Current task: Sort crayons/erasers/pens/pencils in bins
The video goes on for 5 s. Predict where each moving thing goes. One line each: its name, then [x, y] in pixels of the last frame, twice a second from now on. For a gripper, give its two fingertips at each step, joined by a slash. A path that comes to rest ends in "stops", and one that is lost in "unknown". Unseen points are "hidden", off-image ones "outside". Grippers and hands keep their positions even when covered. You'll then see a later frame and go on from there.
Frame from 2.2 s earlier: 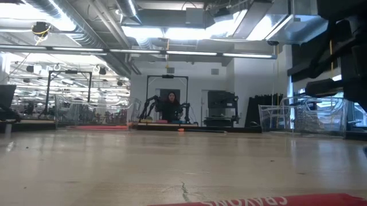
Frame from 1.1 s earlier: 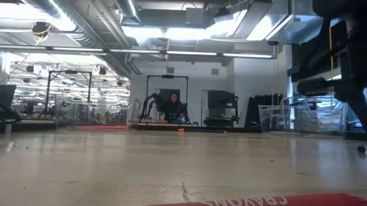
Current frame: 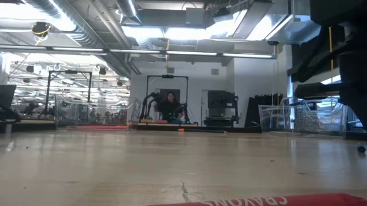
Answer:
dark pen: hidden [365, 124] [256, 42] hidden hidden hidden hidden hidden hidden hidden hidden
robot's right gripper: outside [364, 126]/[360, 126] [241, 27]/[239, 28] outside outside outside outside outside outside outside outside

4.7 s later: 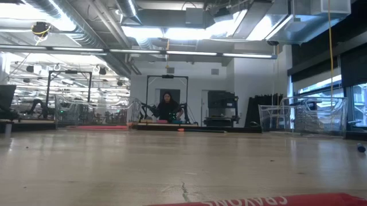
robot's right gripper: outside outside outside outside outside outside outside outside/[339, 38] [362, 121]/[334, 119] outside/[348, 144] outside/[358, 152]

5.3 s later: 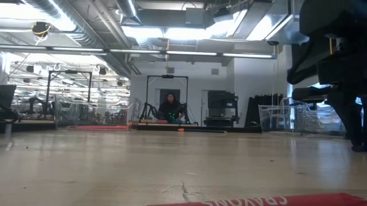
blue pen: [362, 149] [347, 132] [298, 77] [277, 66] [293, 92] [302, 112] [306, 128] [307, 132] stops
robot's right gripper: [366, 153]/[362, 153] [347, 138]/[342, 138] [293, 79]/[291, 80] [265, 61]/[265, 61] [281, 91]/[282, 91] [298, 114]/[299, 114] [293, 113]/[297, 113] [272, 87]/[276, 90] [278, 3]/[274, 10] outside outside

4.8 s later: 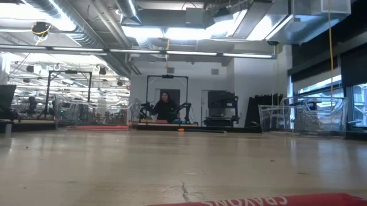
red crayon: [258, 203] [258, 203] [258, 203] [258, 203] [258, 203] [264, 203] [254, 192] [205, 164] [212, 66] hidden hidden
robot's right gripper: outside outside [280, 2]/[256, 15] [328, 73]/[279, 84] [300, 178]/[255, 167] outside outside [232, 160]/[227, 158] [207, 60]/[206, 61] [229, 27]/[229, 27] [252, 32]/[252, 32]

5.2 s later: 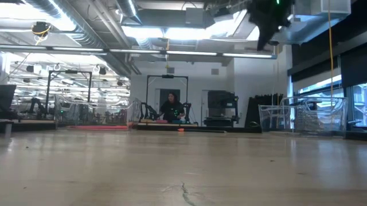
robot's left gripper: outside [164, 29]/[168, 29] [161, 48]/[164, 49] [163, 59]/[165, 58] [178, 80]/[178, 80] [178, 90]/[178, 90] [173, 90]/[174, 89] [173, 86]/[173, 85] stops
robot's right gripper: [258, 48]/[258, 48] [281, 94]/[282, 93] [289, 108]/[290, 108] [286, 108]/[293, 109] [260, 78]/[265, 79] [221, 68]/[223, 70] [211, 104]/[213, 104] [217, 118]/[220, 119] [213, 126]/[215, 126] [216, 135]/[218, 134] [217, 135]/[217, 135]

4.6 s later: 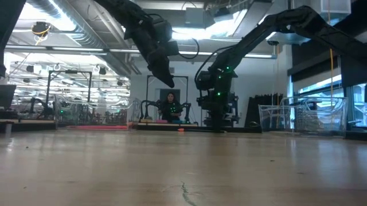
black pencil with orange eraser cap: [202, 131] [203, 131] [201, 131] [196, 131] [194, 132] [194, 132] [194, 132] [194, 131] [193, 130] stops
robot's left gripper: [173, 86]/[173, 85] [172, 86]/[172, 85] [171, 87]/[170, 86] [168, 89]/[167, 88] [161, 102]/[160, 101] [173, 106]/[173, 106] [169, 124]/[169, 125] [171, 124]/[170, 126] [170, 130]/[170, 131] [168, 132]/[168, 132] [167, 115]/[167, 115]
robot's right gripper: [216, 135]/[218, 135] [217, 135]/[217, 135] [215, 128]/[215, 128] [211, 124]/[211, 124] [208, 117]/[208, 117] [206, 91]/[206, 91] [205, 68]/[205, 68] [204, 64]/[204, 64] [204, 64]/[204, 64] [205, 63]/[205, 64] [209, 46]/[209, 46]

